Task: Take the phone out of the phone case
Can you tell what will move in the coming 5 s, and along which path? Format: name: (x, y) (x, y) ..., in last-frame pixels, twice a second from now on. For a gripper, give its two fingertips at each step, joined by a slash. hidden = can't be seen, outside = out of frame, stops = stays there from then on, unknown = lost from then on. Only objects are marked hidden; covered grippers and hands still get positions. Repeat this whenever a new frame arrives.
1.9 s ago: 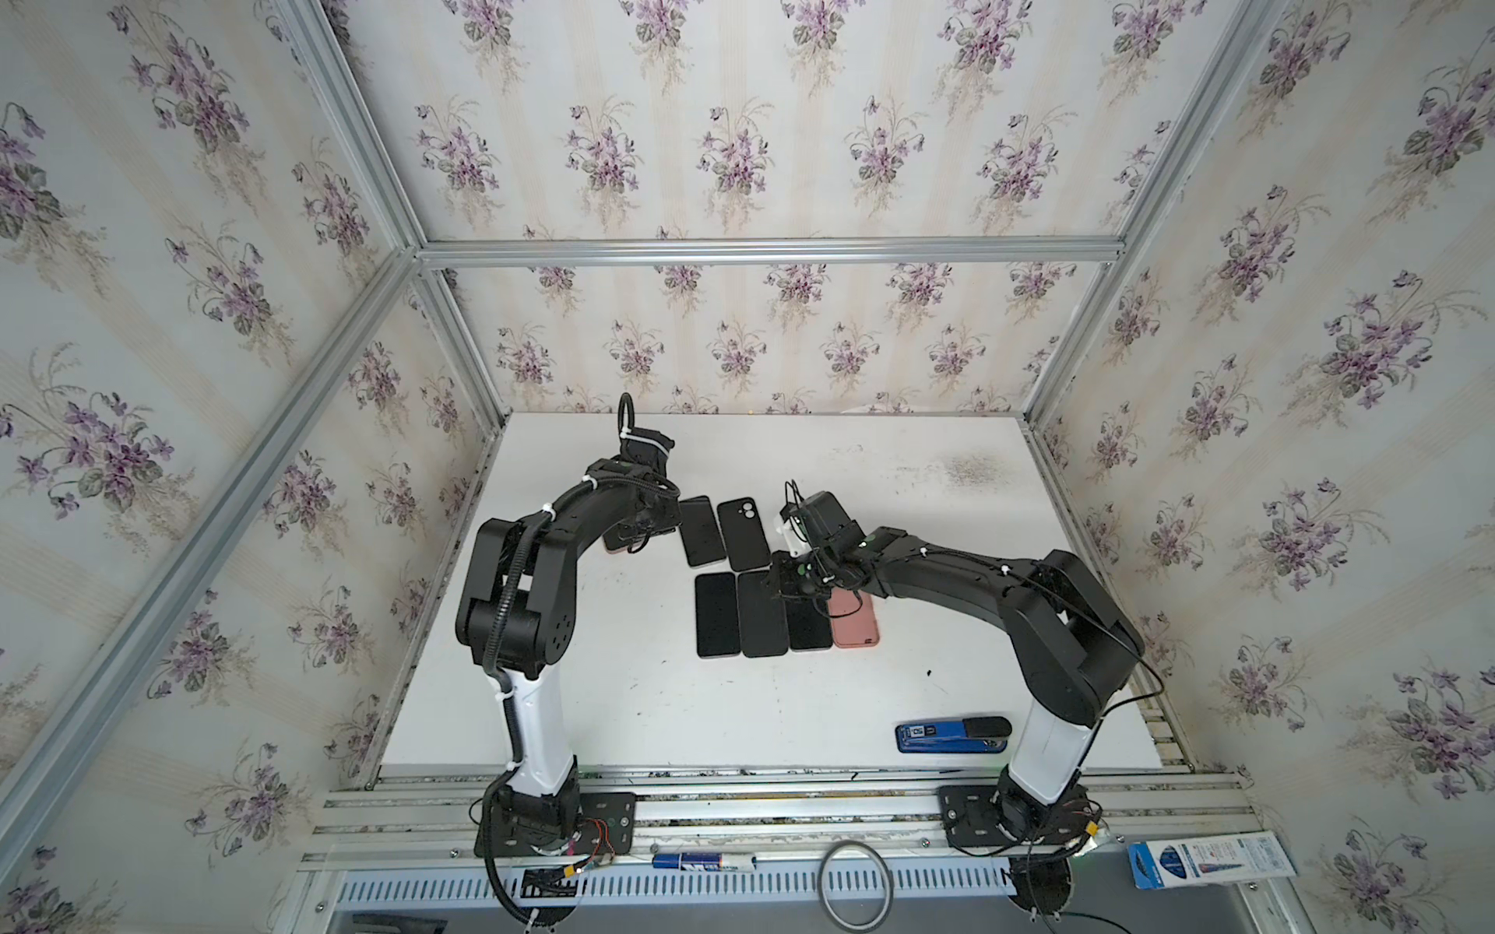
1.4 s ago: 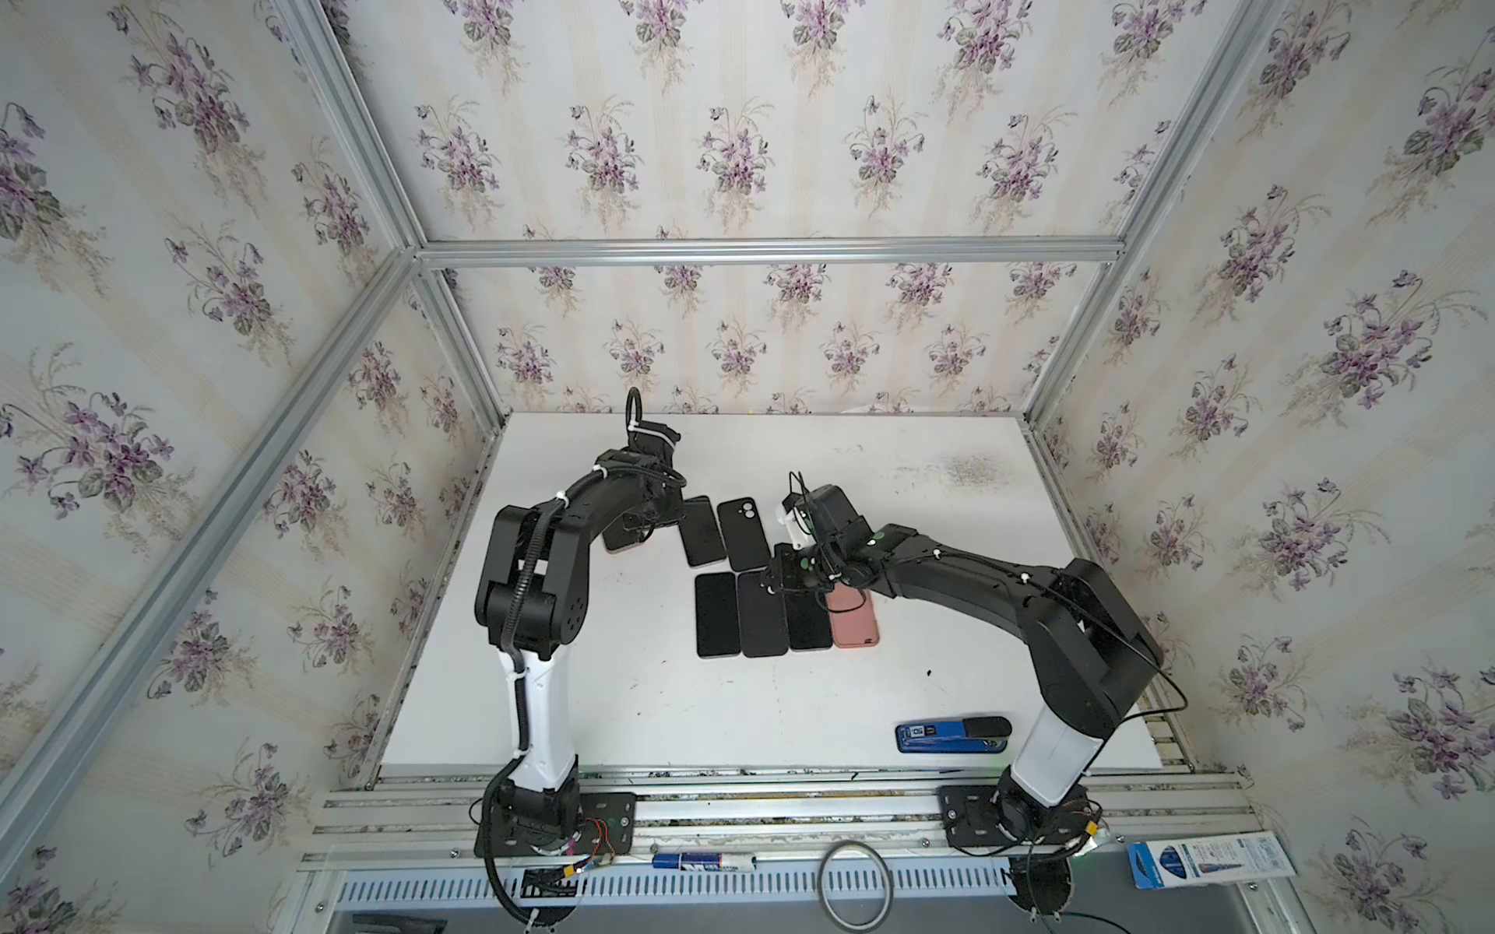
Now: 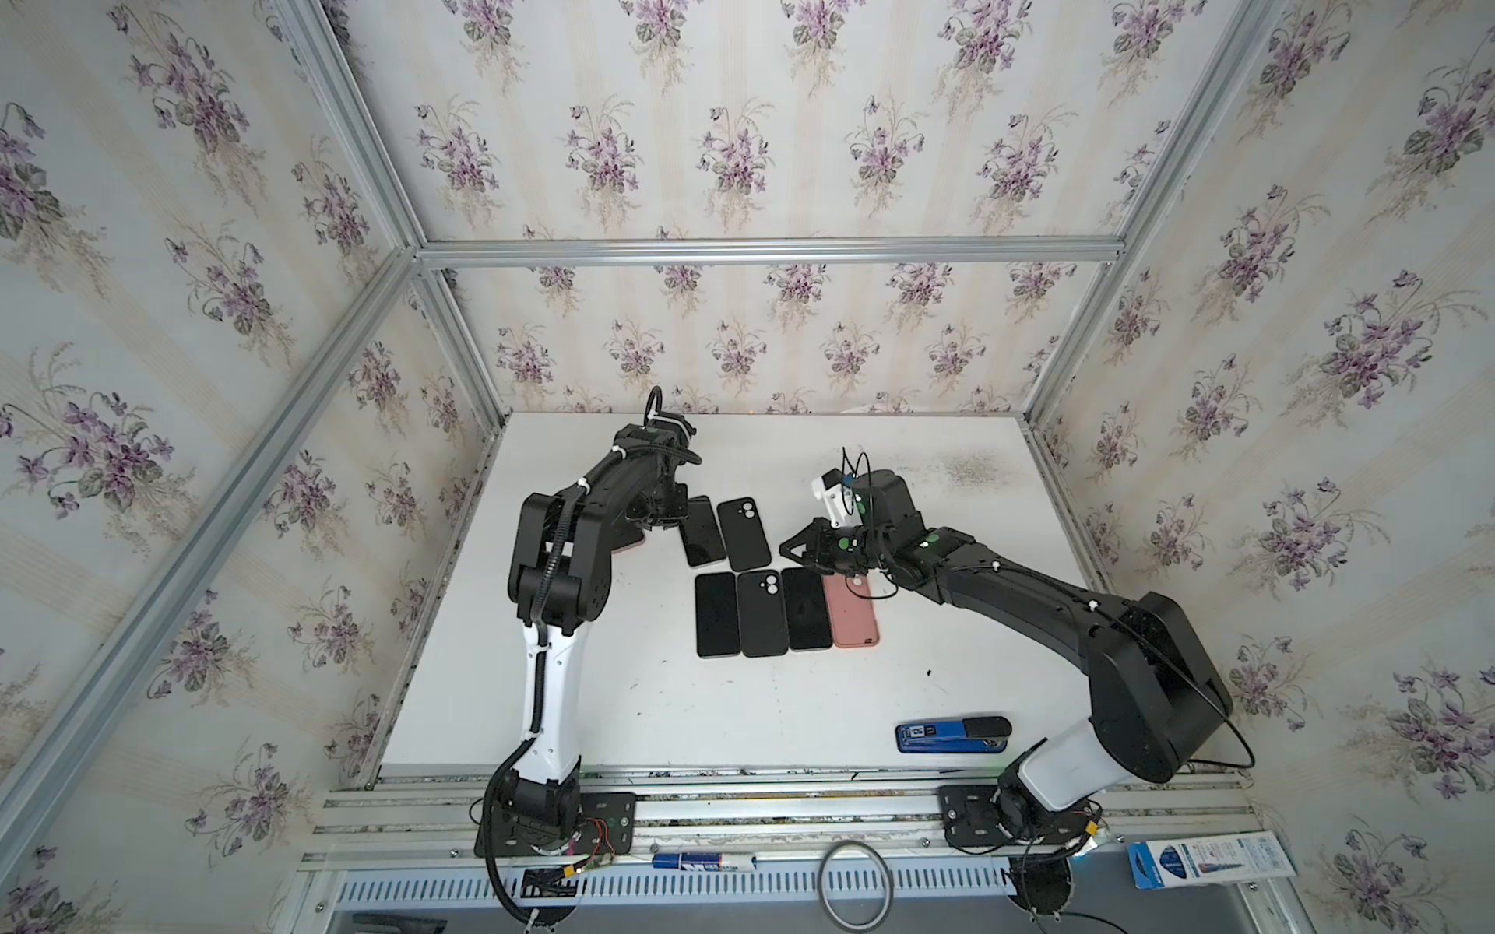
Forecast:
robot's left gripper: (653, 528)/(666, 527) (655, 531)/(678, 529) (640, 527)/(675, 525) (620, 516)/(657, 519) (625, 509)/(668, 515) (625, 515)/(672, 522) (629, 519)/(679, 525) (636, 524)/(680, 529) (644, 525)/(687, 533) (642, 527)/(692, 534) (639, 515)/(692, 519)
robot's right gripper: (779, 547)/(779, 547) (786, 538)/(786, 538) (798, 529)/(798, 529) (801, 524)/(801, 524) (806, 512)/(806, 512) (812, 506)/(812, 506) (826, 498)/(826, 498) (828, 488)/(828, 489) stops

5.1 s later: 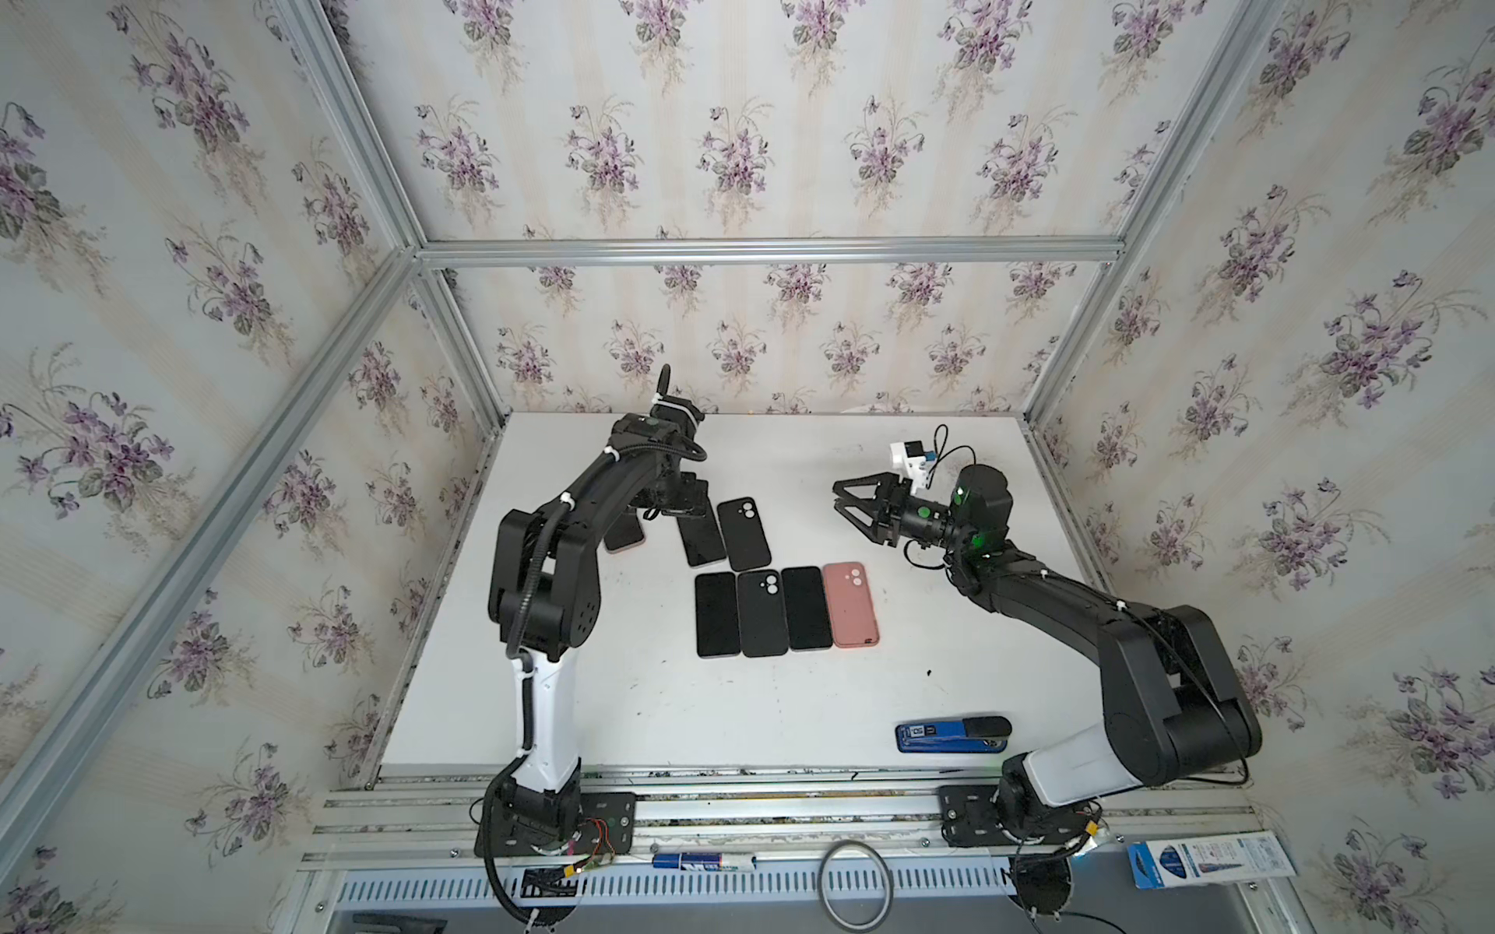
black phone in pale pink case: (619, 521) (619, 521) (619, 521) (619, 521) (619, 521) (619, 521) (619, 521) (619, 521) (618, 522) (624, 518) (647, 495)
robot's left gripper: (638, 511)/(693, 514) (587, 487)/(647, 480) (557, 494)/(612, 473) (584, 509)/(635, 488) (586, 519)/(636, 501) (586, 519)/(636, 503) (593, 516)/(640, 501) (596, 518)/(635, 505) (599, 519)/(632, 506) (596, 517)/(633, 503) (617, 483)/(656, 470)
robot's right gripper: (833, 487)/(835, 503) (827, 511)/(848, 526) (810, 531)/(839, 540) (791, 535)/(821, 543) (779, 535)/(808, 543) (773, 535)/(801, 543) (771, 534)/(799, 543) (769, 532)/(796, 543) (767, 530)/(793, 541) (768, 529)/(794, 539) (742, 541)/(765, 544)

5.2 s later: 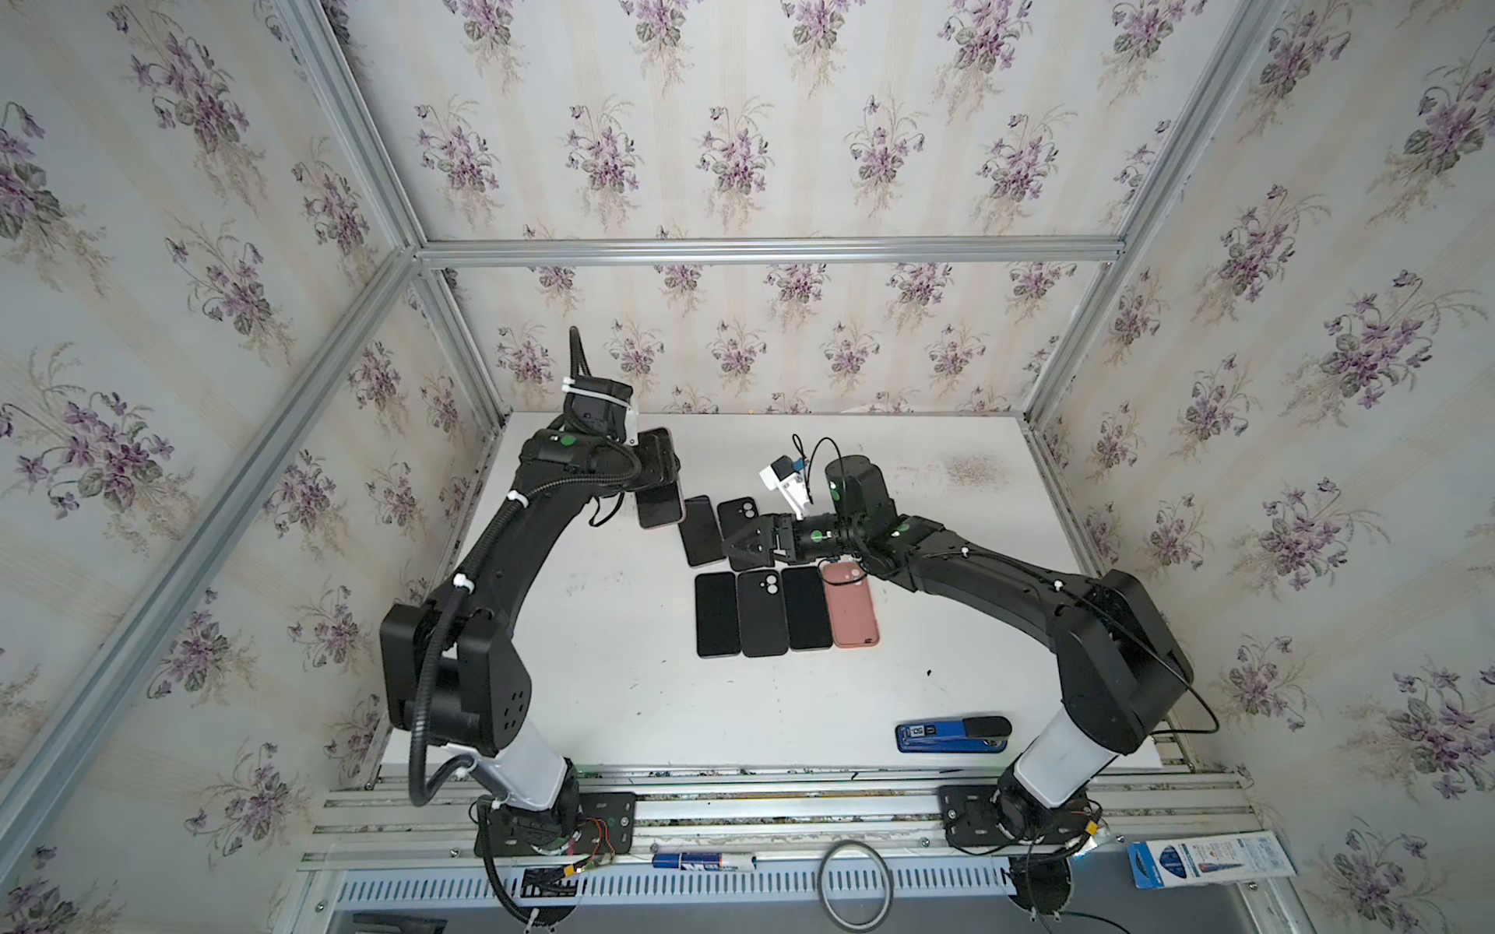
black phone in pale pink case: (656, 486) (672, 490) (687, 495) (689, 495) (715, 488) (757, 474) (752, 501) (753, 515) (741, 484) (713, 414) (713, 404)
robot's left gripper: (636, 476)/(677, 465) (669, 489)/(712, 482) (673, 493)/(718, 489) (670, 491)/(716, 488) (671, 460)/(732, 467) (674, 442)/(728, 465) (729, 469)/(752, 507) (742, 486)/(747, 495) (732, 461)/(735, 464) (678, 394)/(682, 395) (677, 395)/(679, 393)
robot's right gripper: (721, 545)/(744, 545) (704, 542)/(724, 538) (696, 546)/(705, 544) (694, 544)/(696, 543) (717, 537)/(719, 537) (758, 526)/(759, 523) (755, 547)/(755, 542) (754, 552)/(754, 546) (762, 560)/(767, 516) (774, 504)/(786, 484) (769, 491)/(774, 481)

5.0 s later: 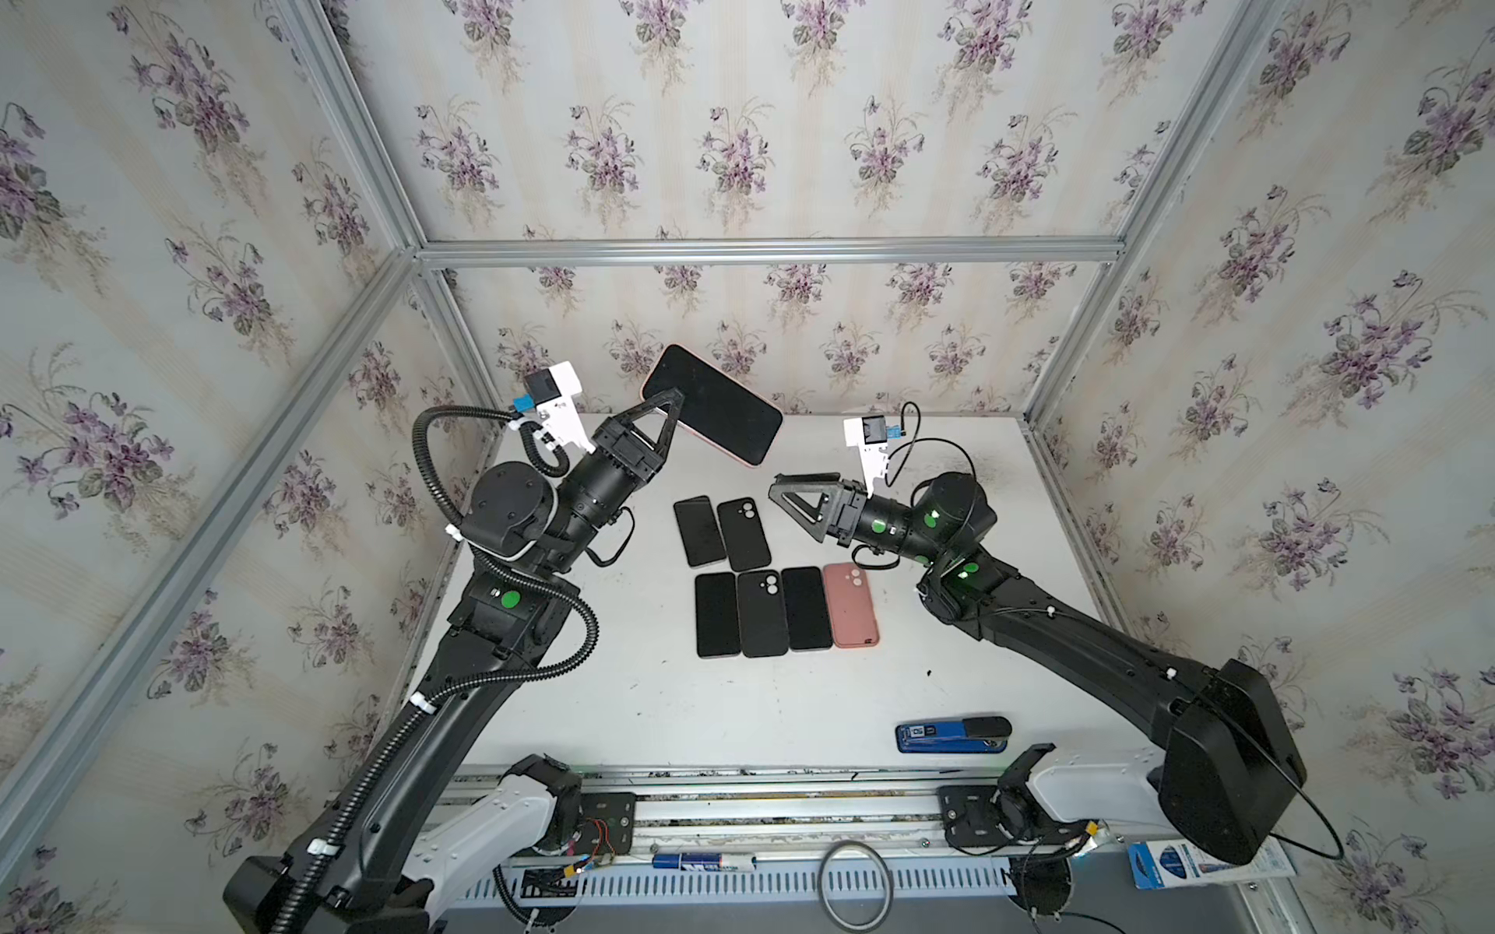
black phone in pale pink case: (713, 404) (717, 411) (717, 411) (713, 409) (740, 415) (740, 418) (747, 460) (757, 472) (760, 473) (766, 474) (774, 470)
robot's left gripper: (677, 395)/(679, 393) (679, 402)/(681, 400) (681, 404)/(682, 402) (679, 403)/(680, 401) (709, 393)/(710, 390) (710, 387)/(713, 385) (733, 424)/(737, 427) (747, 440)/(750, 445) (751, 442)/(754, 447) (758, 440)/(761, 444) (779, 425)/(781, 427)
robot's right gripper: (769, 491)/(774, 481) (768, 473)/(765, 464) (760, 464)/(756, 460) (755, 464)/(754, 464) (749, 508)/(748, 505) (795, 502)/(807, 473) (810, 498)/(813, 466) (787, 524)/(781, 498) (782, 530)/(776, 510) (776, 530)/(776, 529) (774, 530)/(773, 524)

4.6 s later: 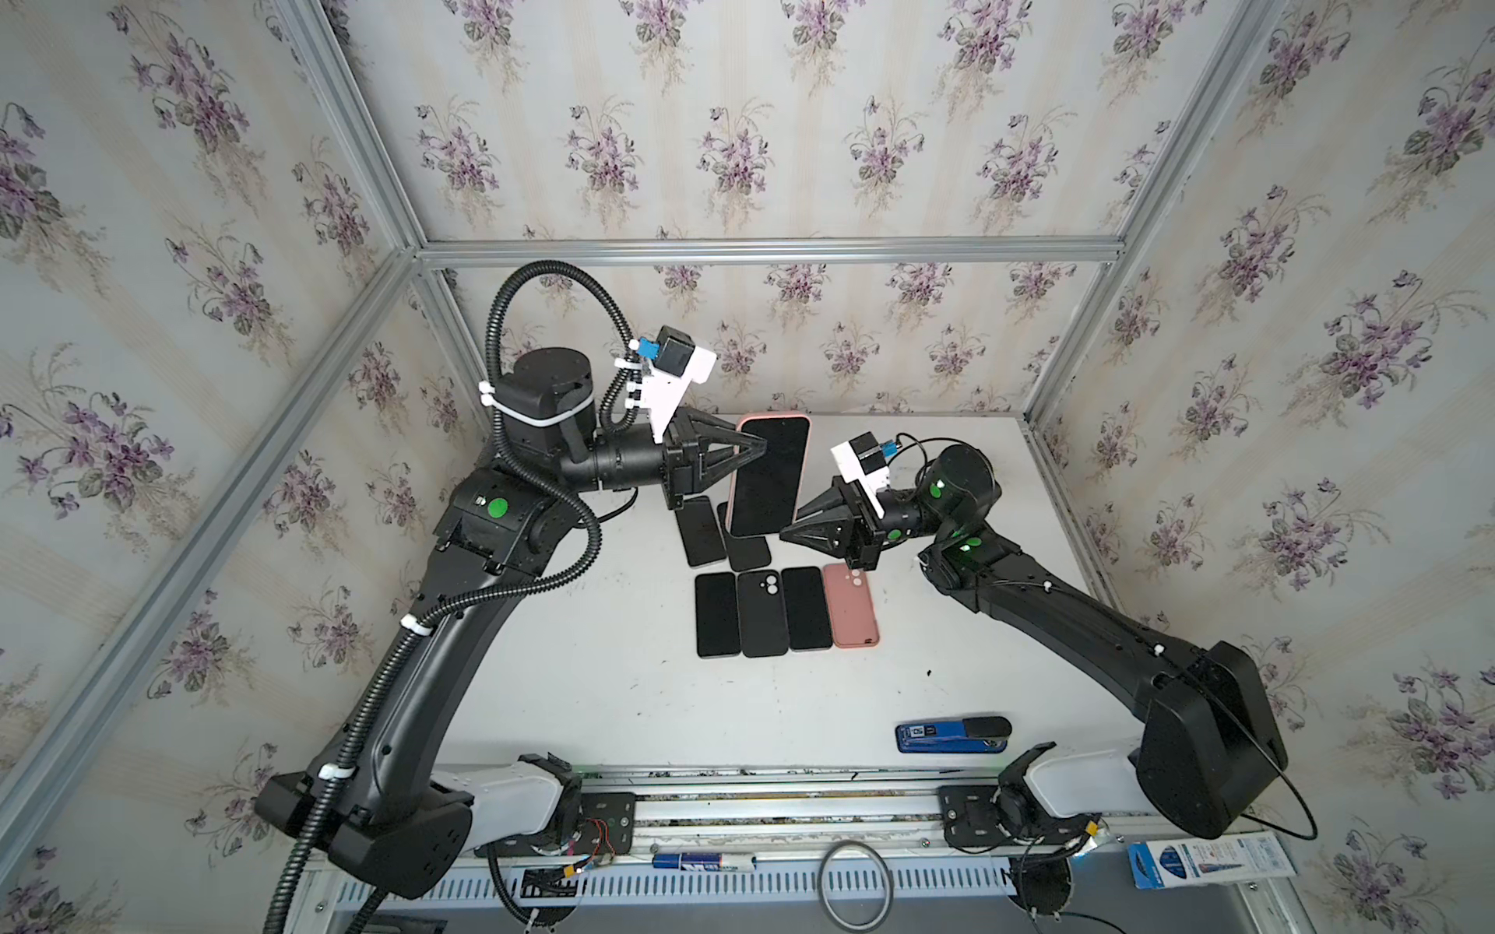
black phone in pale pink case: (769, 474) (776, 469) (759, 455) stops
robot's left gripper: (762, 439)/(764, 443) (781, 425)/(784, 427) (749, 409)/(751, 408) (734, 397)/(736, 395) (728, 394)/(729, 392) (728, 398)/(729, 396) stops
robot's right gripper: (778, 534)/(776, 530) (772, 519)/(771, 513) (801, 500)/(814, 475) (775, 518)/(773, 499) (776, 528)/(772, 506) (770, 516)/(766, 497) stops

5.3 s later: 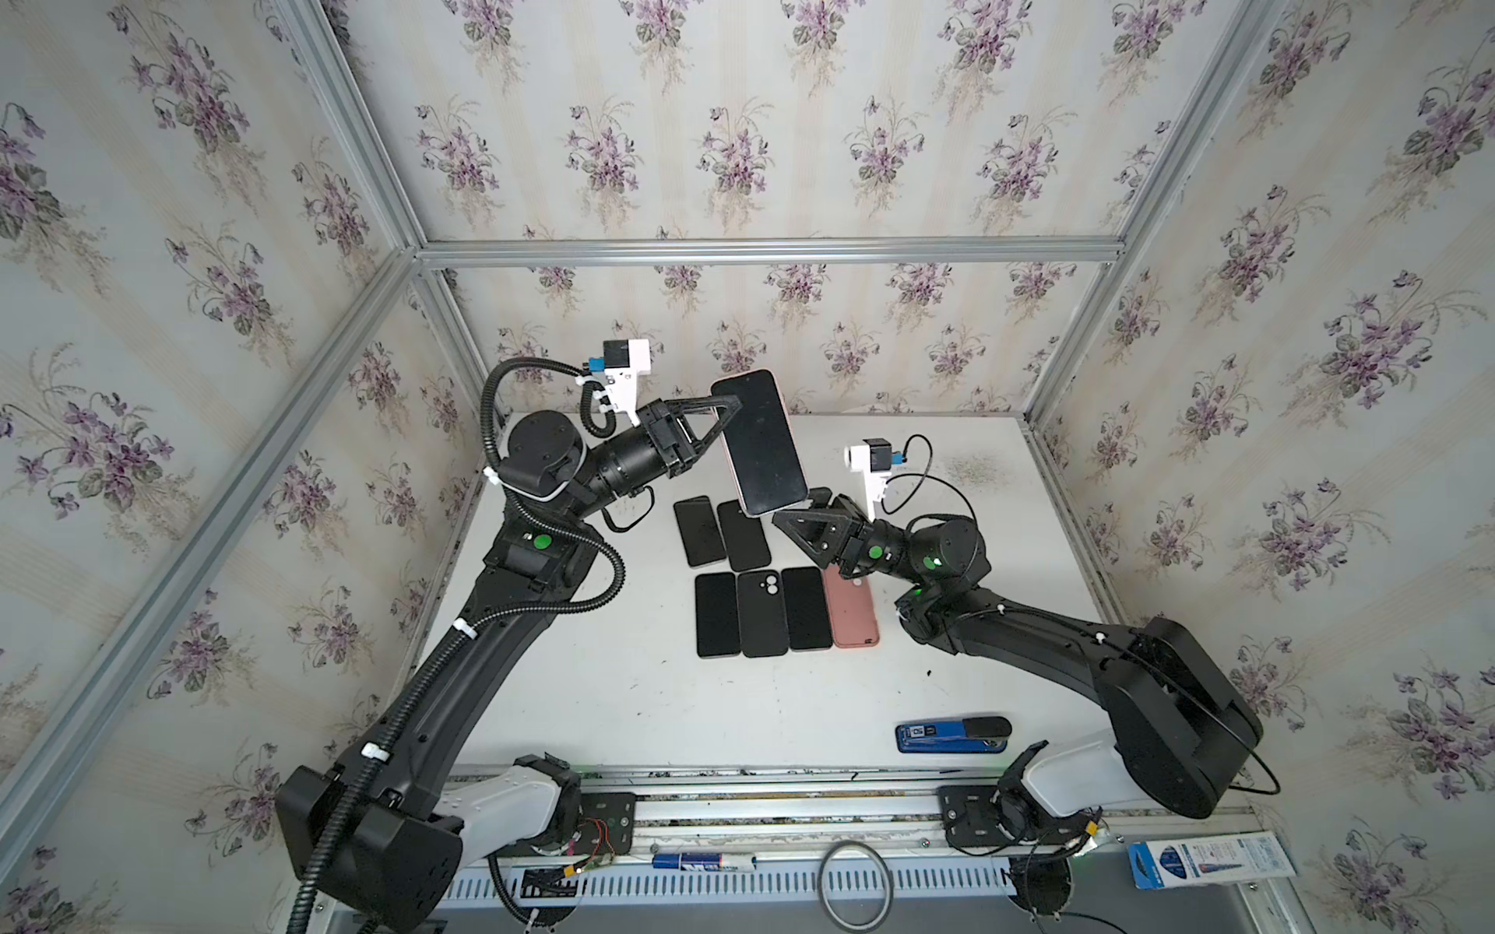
black phone in pale pink case: (759, 444) (759, 441) (757, 443) (756, 443) (761, 454) (769, 464) (782, 487) (792, 517) (796, 533) (805, 539) (808, 567)
robot's left gripper: (736, 403)/(737, 401) (736, 403)/(737, 401) (734, 406)/(736, 404) (732, 406)/(733, 405) (743, 420)/(744, 418) (749, 425)/(750, 423) (764, 455)/(765, 453) (775, 492)/(778, 489) (763, 505)/(782, 489) (777, 500)/(815, 502) (795, 550)/(834, 590)
robot's right gripper: (771, 515)/(765, 498) (773, 517)/(765, 499) (772, 514)/(764, 497) (778, 506)/(771, 491) (788, 486)/(781, 474) (787, 496)/(783, 491) (793, 525)/(793, 525) (803, 553)/(803, 554) (809, 564)/(810, 565) stops

